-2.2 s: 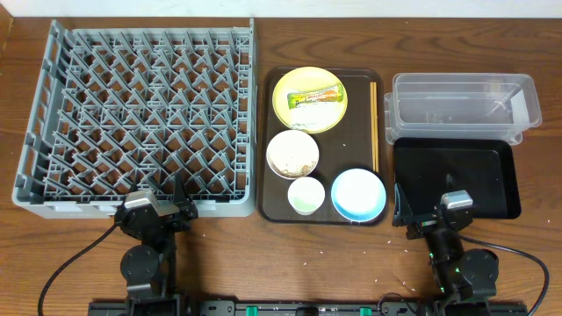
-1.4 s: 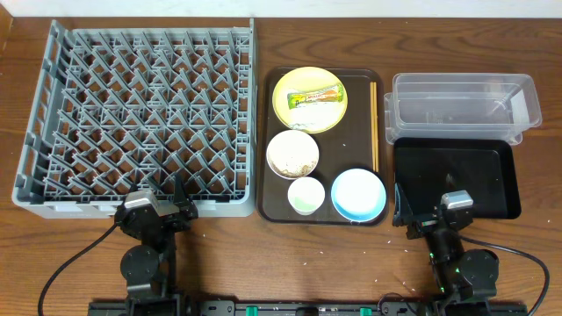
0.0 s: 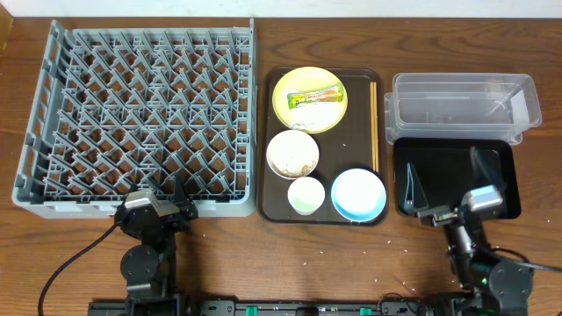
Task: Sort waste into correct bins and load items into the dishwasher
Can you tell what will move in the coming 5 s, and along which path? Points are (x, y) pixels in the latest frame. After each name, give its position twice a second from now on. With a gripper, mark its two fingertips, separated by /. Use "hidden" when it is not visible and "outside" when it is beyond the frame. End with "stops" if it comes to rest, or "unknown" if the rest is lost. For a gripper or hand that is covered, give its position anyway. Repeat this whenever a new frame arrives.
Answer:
green and orange snack wrapper: (315, 96) (315, 96) (315, 96) (315, 96) (315, 96) (315, 96) (315, 96) (316, 99) (324, 97) (371, 78) (398, 92)
white paper napkin: (313, 108) (313, 108) (313, 108) (313, 108) (313, 108) (313, 108) (313, 108) (311, 110) (318, 109) (364, 91) (393, 104)
right gripper: (409, 163)/(474, 147) (371, 112)/(413, 119) (334, 61)/(351, 90) (311, 79)/(324, 100) (300, 89)/(312, 107) (296, 94)/(310, 112) (293, 100)/(309, 116) (297, 106)/(307, 115) (306, 102)/(313, 108) (358, 72)/(366, 76) (394, 65)/(407, 59)

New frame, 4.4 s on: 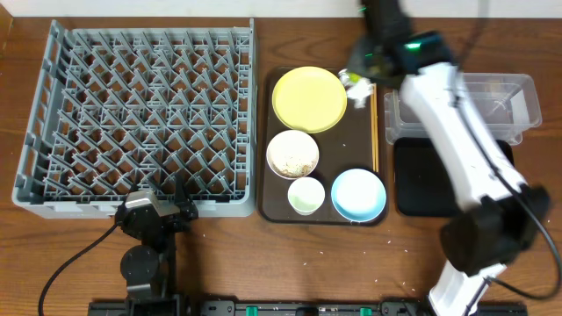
green and orange snack wrapper: (365, 75) (393, 89) (420, 103) (443, 114) stops
white paper napkin: (358, 89) (387, 102) (417, 115) (440, 126) stops
white bowl: (292, 154) (292, 154) (292, 154) (292, 154) (292, 154) (292, 154) (292, 154) (292, 154) (292, 154) (306, 155) (322, 156)
rice food scraps: (295, 162) (295, 162) (295, 162) (295, 162) (295, 162) (295, 162) (295, 162) (295, 162) (295, 162) (308, 163) (324, 164)
right gripper: (350, 74)/(357, 79) (387, 67)/(399, 62) (424, 60)/(441, 45) (437, 61)/(455, 44) (355, 94)/(362, 109) (317, 116)/(320, 143) (315, 134)/(319, 158) (312, 138)/(316, 161) (312, 136)/(314, 158) (324, 140)/(325, 159) (331, 123)/(332, 143)

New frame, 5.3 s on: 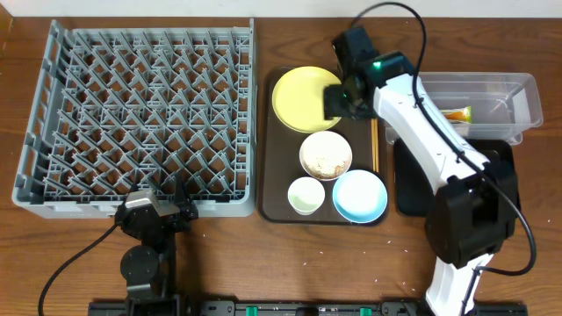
white bowl: (326, 155) (326, 155) (324, 155) (326, 153) (385, 131) (424, 141) (442, 169) (460, 181) (475, 168) (483, 161) (482, 163)
rice food scraps: (328, 163) (328, 163) (325, 163) (327, 161) (386, 139) (429, 150) hidden (466, 202) (471, 198) (474, 195) (474, 194)
right gripper: (325, 92)/(327, 118) (281, 156)/(304, 150) (282, 164)/(306, 158) (292, 167)/(310, 159) (354, 136)/(371, 132) (401, 137)/(413, 140) (430, 160)/(440, 170) (454, 172)/(465, 186) (471, 162)/(478, 177) (482, 155)/(486, 171) (485, 153)/(488, 170)

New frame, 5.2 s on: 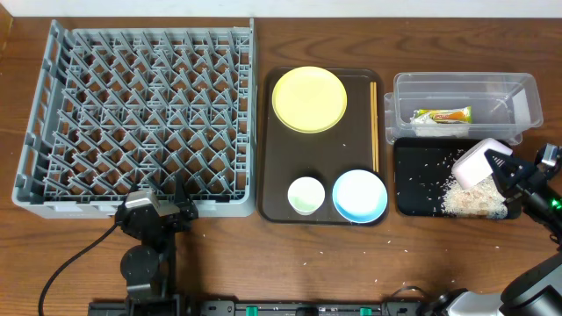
white bowl: (481, 163) (463, 147) (370, 98) (333, 137) (319, 154) stops
white cup: (306, 195) (306, 195) (306, 195) (306, 195) (306, 195) (306, 195) (306, 195) (307, 197) (309, 199) (310, 189) (307, 131)
right gripper: (486, 153)/(489, 169) (462, 139)/(468, 154) (353, 107)/(365, 119) (313, 151)/(325, 148) (301, 163)/(314, 159) (305, 168)/(322, 163) (309, 173)/(330, 168) (311, 184)/(329, 180) (312, 194)/(327, 191) (315, 190)/(326, 191) (318, 126)/(324, 138)

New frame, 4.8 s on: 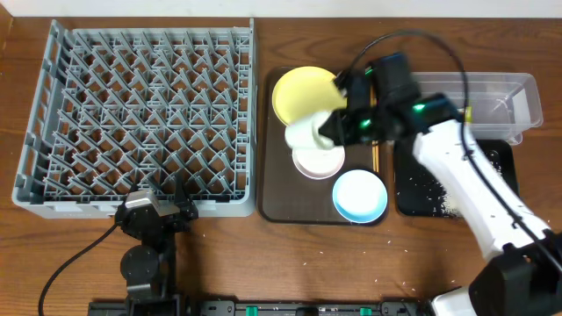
white cup: (310, 132) (301, 128) (305, 126) (306, 118) (306, 101) (294, 104) (291, 111) (280, 132) (281, 132) (256, 120) (212, 101)
left gripper: (134, 181)/(179, 178) (143, 181)/(183, 177) (180, 169)/(187, 174) (205, 131)/(209, 156) (256, 104)/(252, 133) (283, 118)/(281, 146) (283, 119)/(281, 146) (284, 121)/(279, 150) (285, 124)/(279, 148) (258, 114)/(254, 136) (212, 94)/(213, 118)
right gripper: (320, 129)/(326, 140) (316, 119)/(320, 132) (321, 116)/(323, 128) (322, 109)/(325, 121) (324, 93)/(326, 106) (314, 95)/(316, 109) (313, 98)/(315, 113) (299, 113)/(304, 128) (299, 107)/(306, 137) (308, 106)/(317, 132) (323, 109)/(333, 118)

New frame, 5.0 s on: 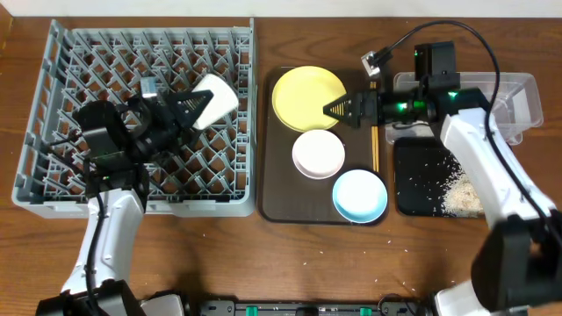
white cup: (212, 101) (205, 133) (208, 167) (221, 177) (222, 182) (223, 181) (223, 181) (224, 181) (224, 181) (224, 181) hidden
left gripper: (212, 94)/(213, 118) (210, 121)/(205, 148) (216, 154)/(205, 177) (237, 167)/(207, 178) (239, 170)/(208, 180) (255, 153)/(235, 170) (272, 136)/(261, 159) (288, 118)/(288, 149) (306, 129)/(306, 158) (315, 138)/(314, 163) (312, 147)/(303, 162)
right gripper: (323, 109)/(333, 118) (333, 108)/(347, 125) (339, 108)/(355, 129) (339, 108)/(355, 129) (339, 108)/(355, 129) (343, 107)/(358, 128) (347, 106)/(361, 127) (350, 105)/(364, 126) (368, 104)/(380, 126) (378, 104)/(390, 126) (378, 104)/(390, 126)

